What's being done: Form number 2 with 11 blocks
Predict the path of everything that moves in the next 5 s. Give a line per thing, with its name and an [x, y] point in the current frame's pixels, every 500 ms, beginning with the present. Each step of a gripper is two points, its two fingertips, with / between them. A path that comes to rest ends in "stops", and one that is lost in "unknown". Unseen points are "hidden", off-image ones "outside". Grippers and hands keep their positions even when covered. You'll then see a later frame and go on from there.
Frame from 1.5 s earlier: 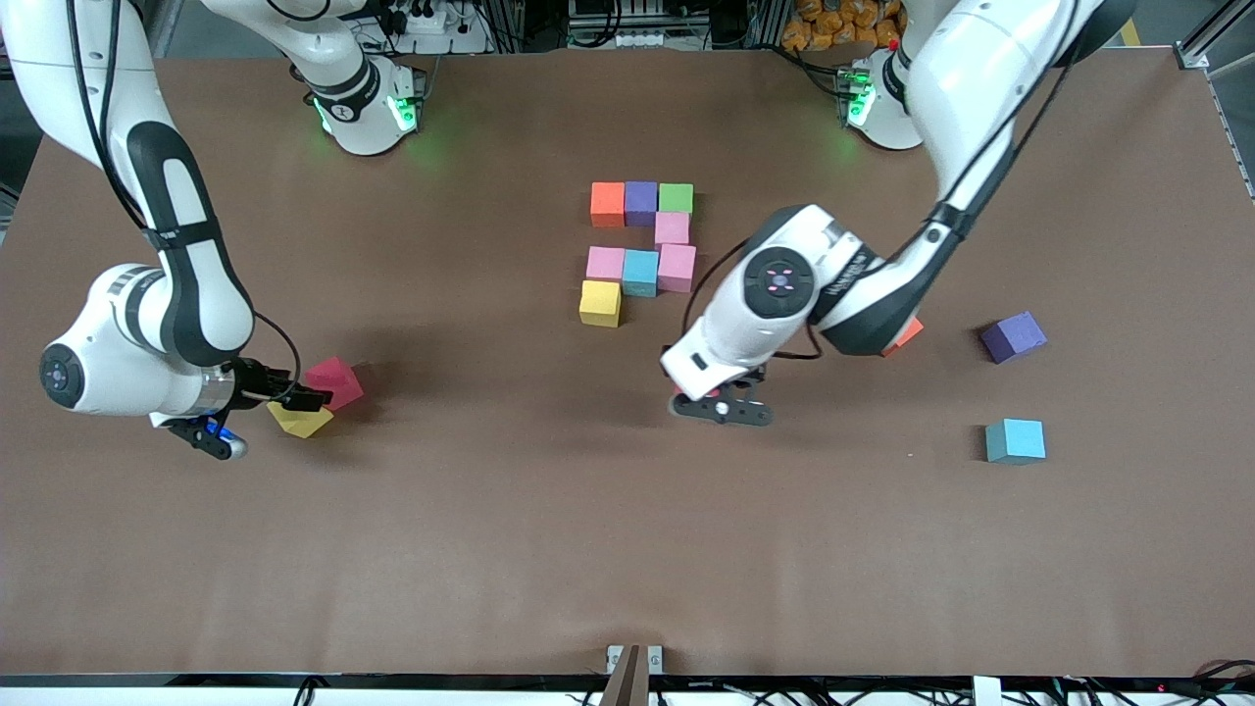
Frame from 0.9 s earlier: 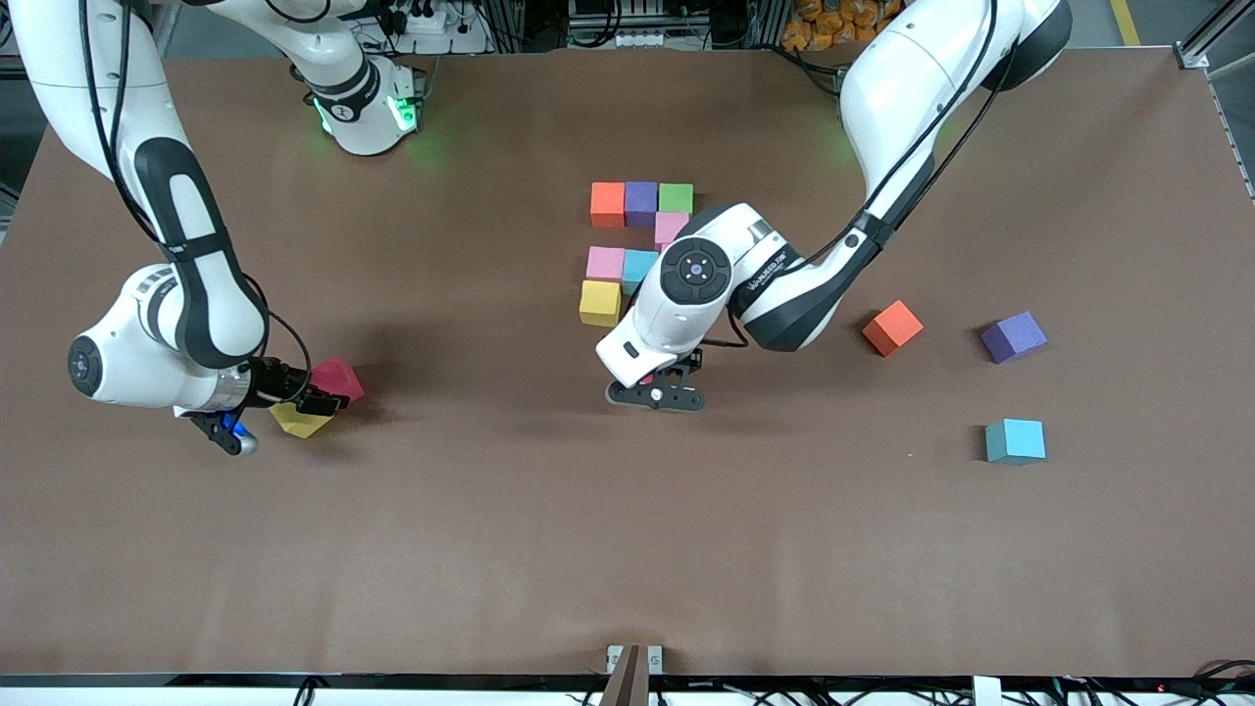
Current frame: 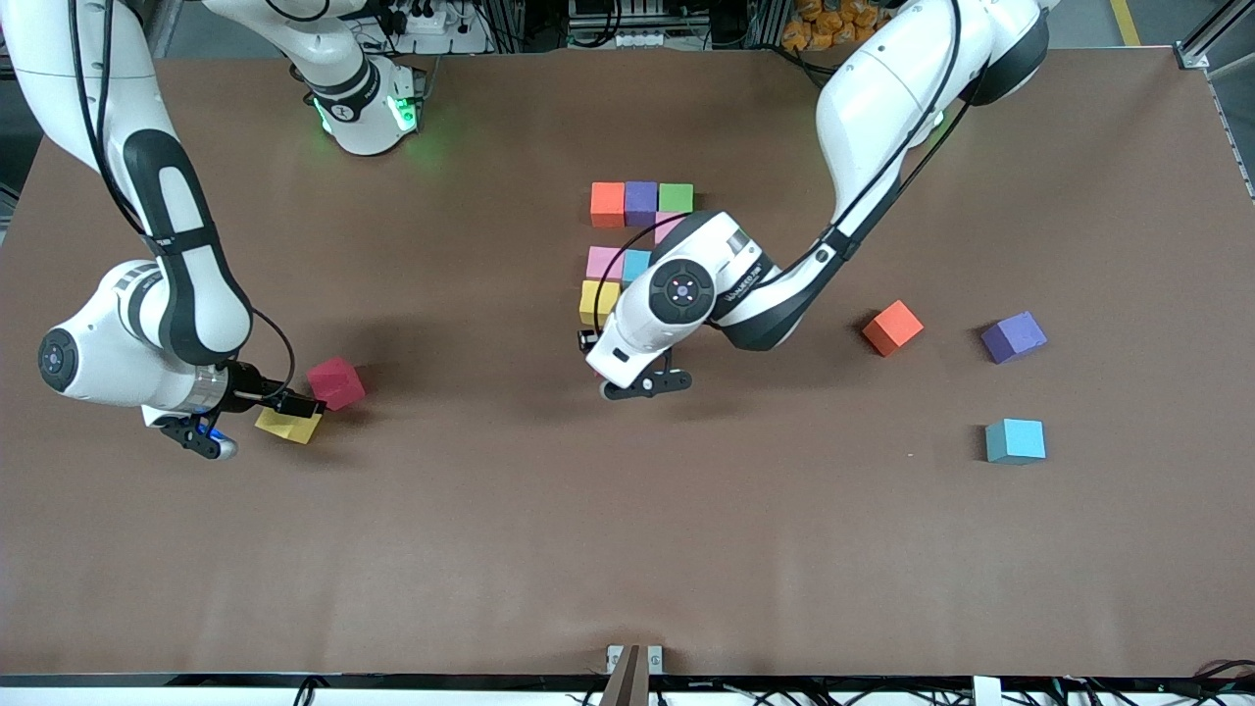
yellow block: [290, 418] [290, 418] [290, 418] [290, 418] [291, 419] [293, 420] [294, 421] [294, 427] [314, 451] [359, 456] [426, 449]
robot's left gripper: [596, 349]/[627, 344] [590, 338]/[621, 335] [589, 329]/[619, 328] [589, 329]/[621, 328] [590, 330]/[622, 329] [587, 327]/[620, 326] [585, 324]/[619, 324] [584, 325]/[622, 324] [578, 327]/[629, 327] [620, 373]/[676, 367] [731, 394]/[794, 386]
robot's right gripper: [284, 388]/[321, 406] [282, 389]/[319, 407] [261, 395]/[302, 409] [257, 406]/[298, 421] [260, 408]/[300, 423] [265, 412]/[304, 426] [278, 410]/[309, 422] [284, 415]/[311, 425] [286, 448]/[319, 453] [351, 450]/[385, 451] [409, 442]/[444, 442]

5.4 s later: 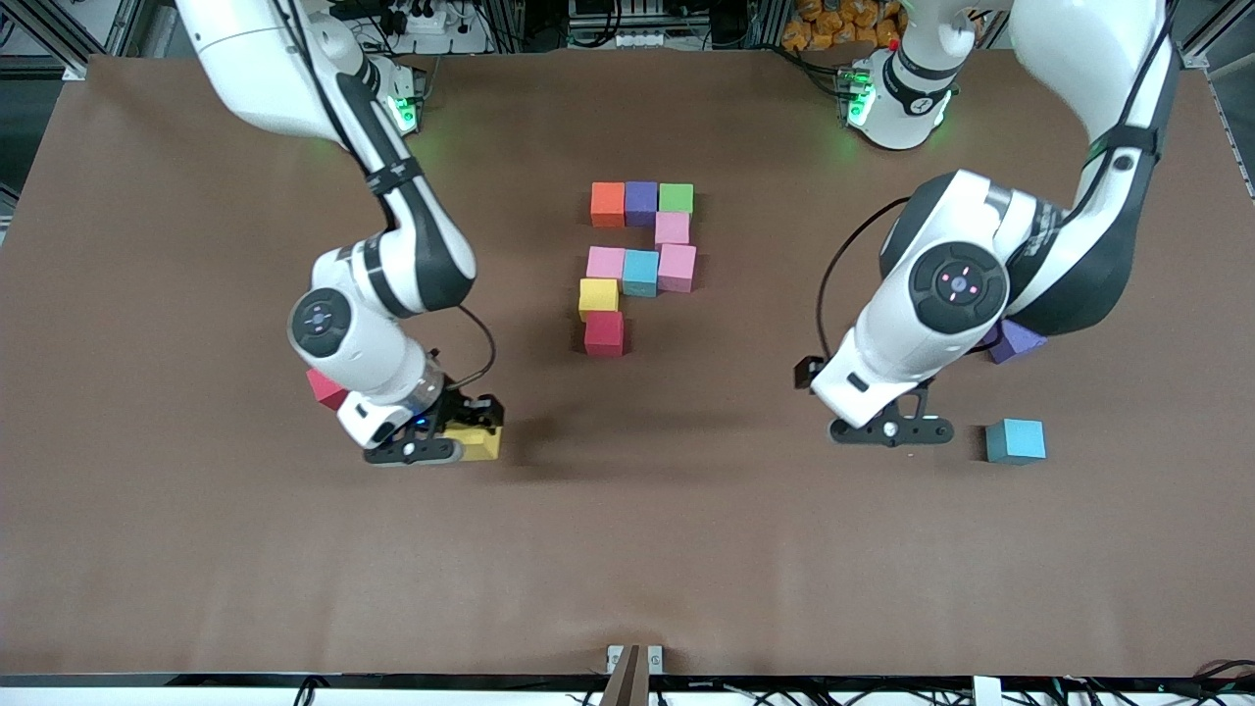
yellow block: [473, 439] [560, 410] [613, 383] [656, 350] [651, 336] [646, 331] [641, 333] stops
orange block: hidden [892, 328] [892, 328] [892, 328] [892, 328] [892, 328] [892, 328] [892, 328] [893, 330] [907, 338] [913, 345]
robot's left gripper: [814, 387]/[882, 387] [931, 365]/[1001, 377] [951, 342]/[1014, 357] [921, 315]/[979, 331] [898, 309]/[950, 332] [890, 306]/[935, 337] [879, 311]/[919, 344] [871, 314]/[910, 347] [875, 320]/[905, 347] [892, 330]/[918, 353] [910, 346]/[938, 368]
robot's right gripper: [457, 433]/[493, 430] [543, 406]/[579, 395] [597, 391]/[625, 367] [639, 355]/[657, 325] [643, 338]/[652, 306] [640, 342]/[643, 311] [635, 346]/[638, 314] stops

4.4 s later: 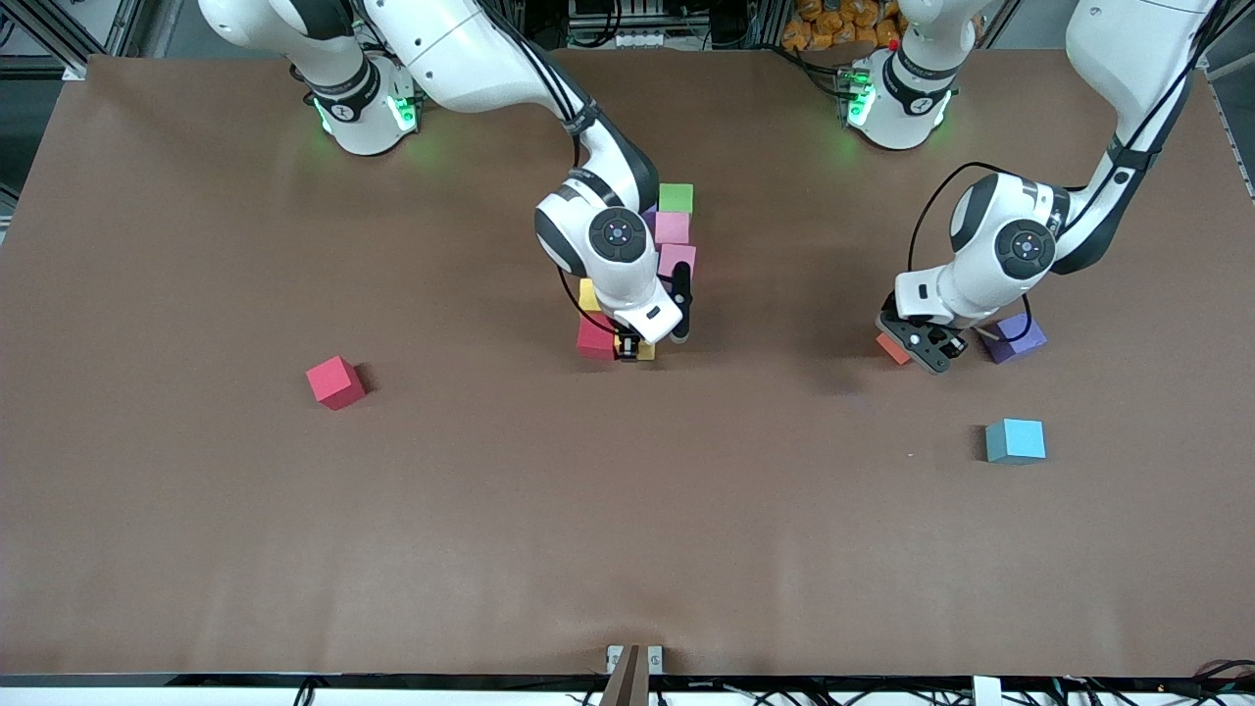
orange block: [906, 337] [912, 344] [918, 351] [924, 357] [925, 361] [912, 369] [869, 372] [775, 366] [721, 358] [695, 344] [680, 337]
robot's left gripper: [891, 329]/[916, 351] [908, 345]/[936, 367] [909, 347]/[937, 371] [910, 346]/[938, 371] [912, 349]/[940, 374] [927, 358]/[952, 388] [855, 354]/[874, 386] [766, 350]/[776, 384] [707, 333]/[712, 366] [691, 323]/[694, 355] [671, 318]/[675, 350]
robot's right gripper: [631, 353]/[633, 322] [631, 353]/[632, 322] [628, 352]/[629, 321] [624, 359]/[627, 312] [622, 361]/[626, 313] [598, 357]/[606, 305] [446, 399]/[487, 350] [230, 410]/[291, 382] [93, 377]/[158, 368] [79, 372]/[145, 367] [87, 366]/[151, 364]

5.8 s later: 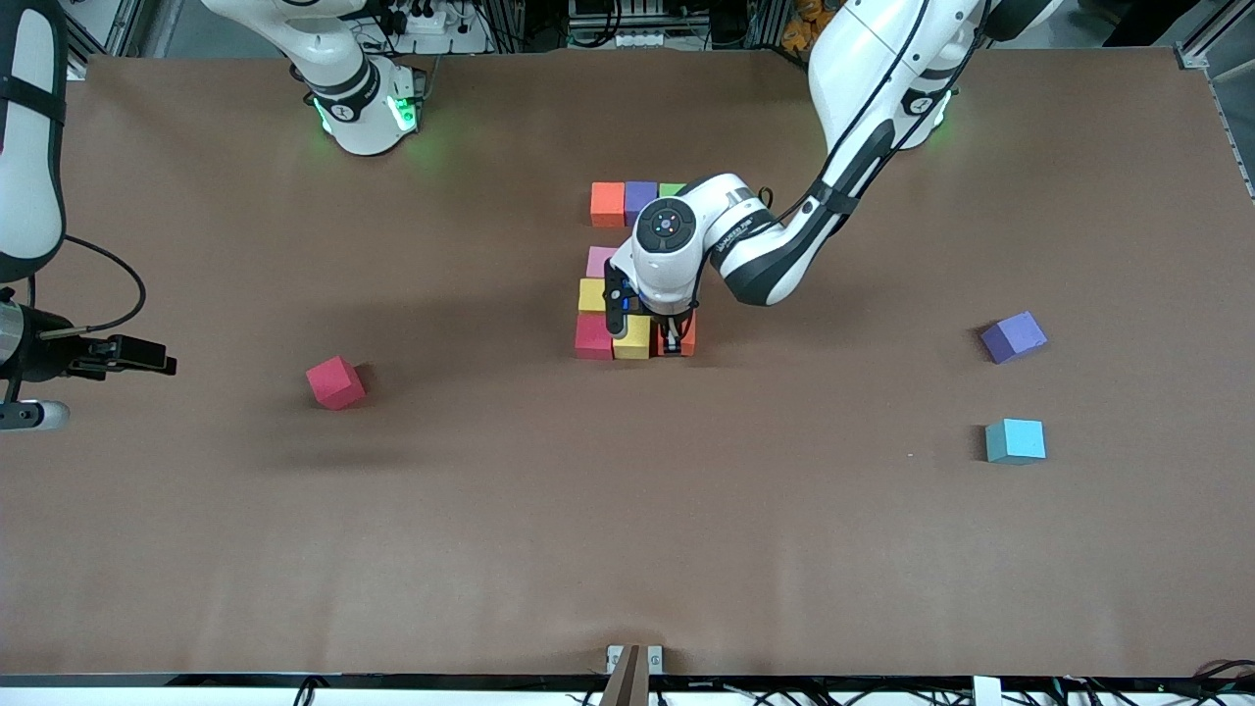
robot's left gripper: [668, 316]/[670, 347] [669, 318]/[672, 349] [664, 314]/[667, 345] [662, 315]/[665, 346] [664, 319]/[667, 350] [662, 319]/[665, 350] [659, 317]/[662, 348] [658, 309]/[663, 356] [661, 318]/[667, 365] [662, 316]/[668, 364] [686, 304]/[700, 354]

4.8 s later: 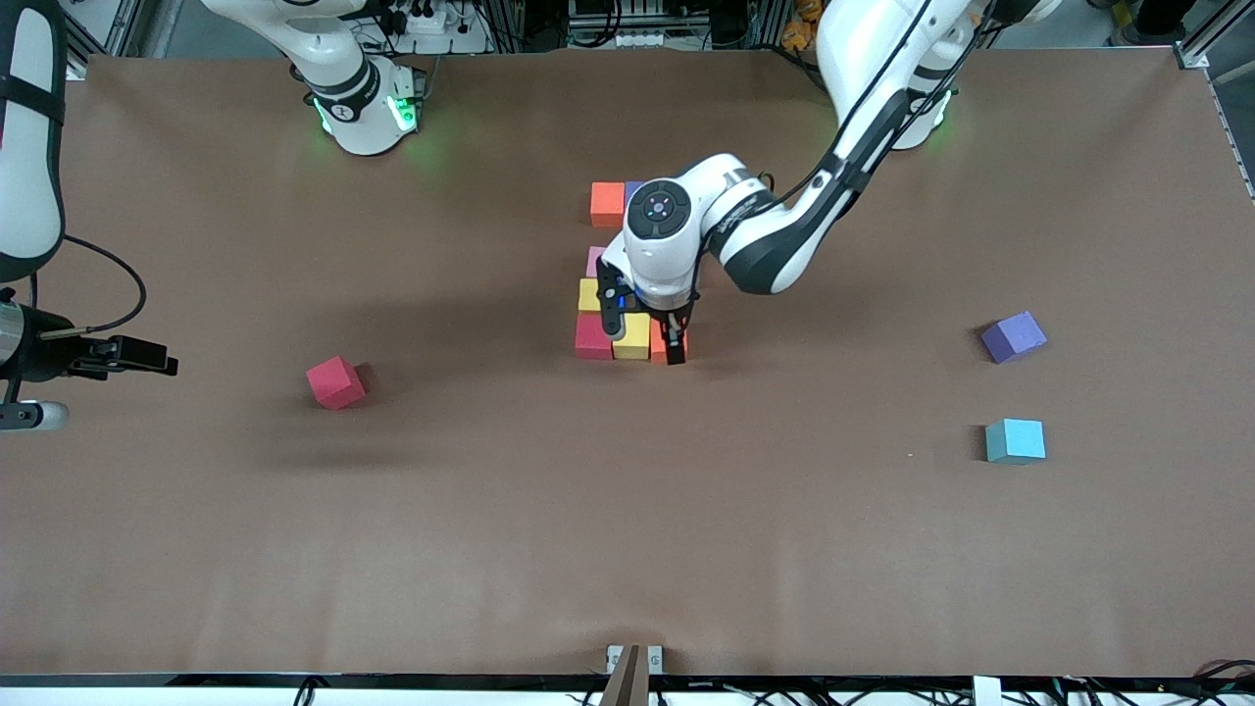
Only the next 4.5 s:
robot's left gripper: [666, 305]/[674, 354] [759, 330]/[787, 383] [868, 326]/[923, 374] [996, 314]/[1075, 350] [1007, 259]/[1097, 260] [1060, 267]/[1143, 258] [1066, 257]/[1149, 249] [1079, 245]/[1160, 238] [1062, 240]/[1140, 236] [1055, 239]/[1133, 236]
robot's right gripper: [109, 372]/[173, 368] [109, 372]/[174, 368] [110, 372]/[174, 368] [132, 358]/[196, 359] [109, 304]/[180, 307] [85, 267]/[159, 269] stops

